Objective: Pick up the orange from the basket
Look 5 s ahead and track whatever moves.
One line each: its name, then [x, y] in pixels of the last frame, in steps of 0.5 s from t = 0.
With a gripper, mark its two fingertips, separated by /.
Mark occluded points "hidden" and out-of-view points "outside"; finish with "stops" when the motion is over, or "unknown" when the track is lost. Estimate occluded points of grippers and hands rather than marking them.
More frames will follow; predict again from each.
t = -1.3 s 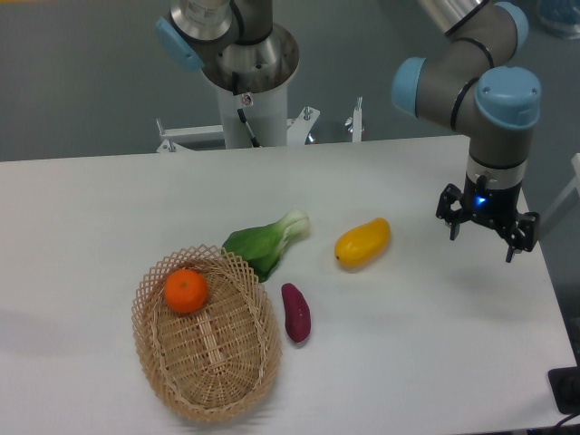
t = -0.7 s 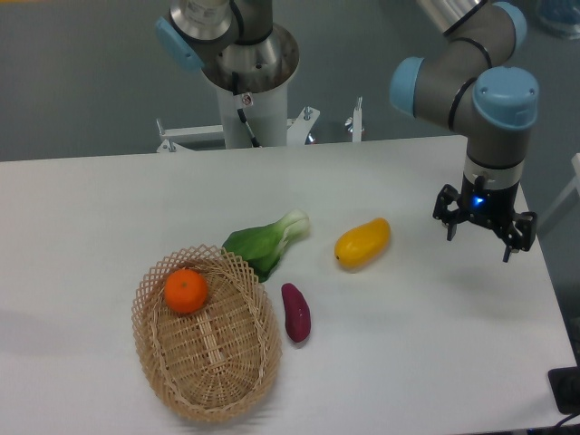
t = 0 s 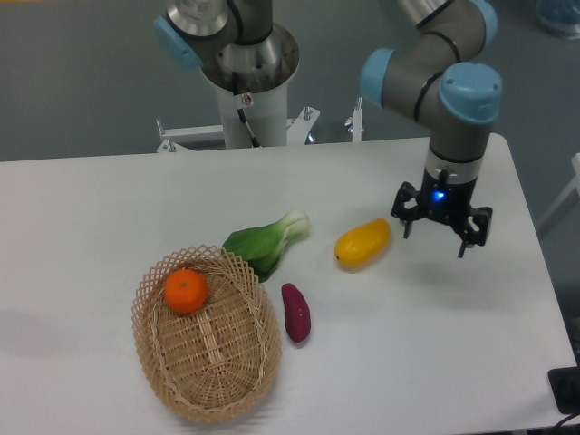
orange: [186, 291] [186, 291] [186, 291] [186, 291] [186, 291] [187, 292] [190, 295] [199, 301] [280, 307] [367, 286] [420, 268]
gripper: [464, 251]/[413, 234] [376, 282]/[324, 268] [278, 299]/[228, 280] [216, 295]/[171, 271] [214, 300]/[170, 276] [208, 301]/[166, 277] [214, 303]/[171, 282] [202, 305]/[180, 294] [291, 315]/[265, 309] [386, 288]/[359, 283] [436, 272]/[409, 264]

